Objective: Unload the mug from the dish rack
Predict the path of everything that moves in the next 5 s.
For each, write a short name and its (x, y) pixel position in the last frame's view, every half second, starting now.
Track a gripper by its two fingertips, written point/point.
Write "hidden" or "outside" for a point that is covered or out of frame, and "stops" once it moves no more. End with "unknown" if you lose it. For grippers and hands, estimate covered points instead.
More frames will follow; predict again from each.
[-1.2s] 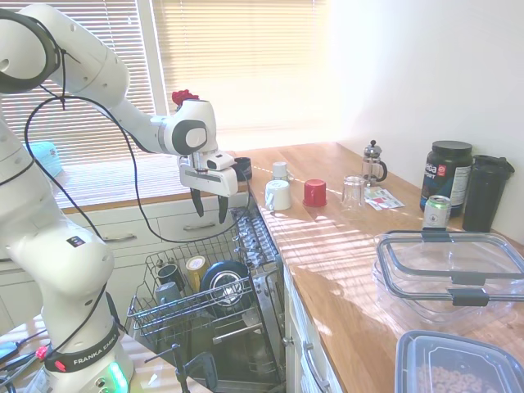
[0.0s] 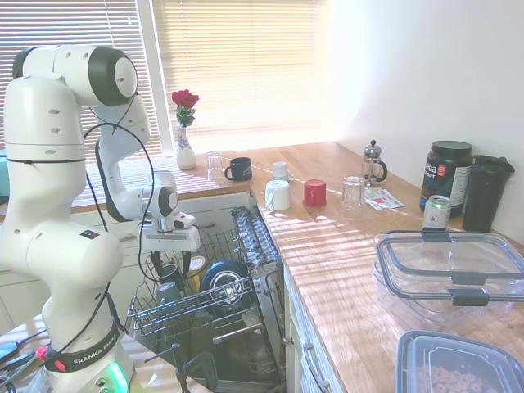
gray-blue mug: (169, 296) (169, 296) (169, 296) (169, 295) (170, 293) (170, 290) (179, 275) (202, 245) (225, 214) (250, 205) (272, 207)
gripper: (186, 276)/(164, 275) (169, 302)/(146, 302) (181, 307)/(160, 310) (185, 306)/(164, 310) (179, 306)/(167, 308) (174, 305)/(171, 306) (169, 293)/(168, 293) (180, 252)/(180, 252) (221, 214)/(221, 214) (247, 221)/(247, 221) (267, 215)/(267, 215)

